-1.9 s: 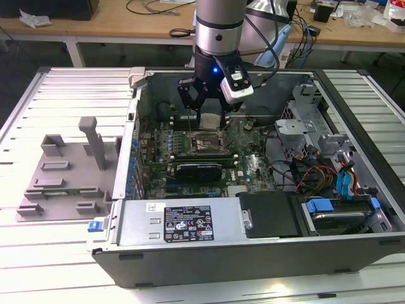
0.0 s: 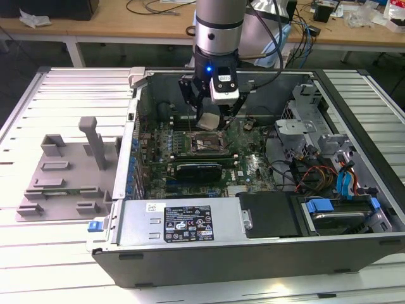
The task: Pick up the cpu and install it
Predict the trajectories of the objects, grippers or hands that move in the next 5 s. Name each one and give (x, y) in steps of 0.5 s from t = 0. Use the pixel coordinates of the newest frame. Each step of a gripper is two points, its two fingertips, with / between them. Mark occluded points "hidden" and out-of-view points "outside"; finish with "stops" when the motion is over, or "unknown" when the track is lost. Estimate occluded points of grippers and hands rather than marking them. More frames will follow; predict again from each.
gripper: (220, 127)/(201, 121) (219, 127)/(201, 121) (219, 128)/(202, 121) (219, 129)/(203, 120) (218, 129)/(203, 120) (218, 130)/(204, 119) (217, 130)/(204, 119) (216, 131)/(205, 119) (215, 132)/(206, 119) stops

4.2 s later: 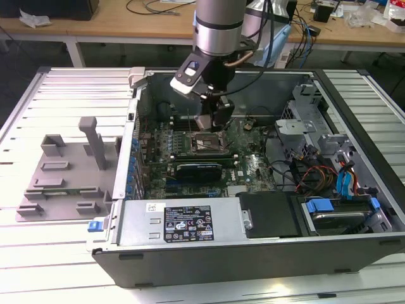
silver square CPU: (208, 122) (209, 123) (209, 124) (209, 125) (209, 126) (209, 127) (209, 129) (208, 130) (208, 131) (208, 133) (207, 135)
gripper: (214, 132)/(207, 119) (213, 133)/(208, 119) (212, 133)/(209, 119) (213, 134)/(210, 120) (213, 137)/(210, 124) (213, 140)/(210, 127) (213, 140)/(210, 127) (212, 141)/(210, 128) (212, 142)/(209, 129) stops

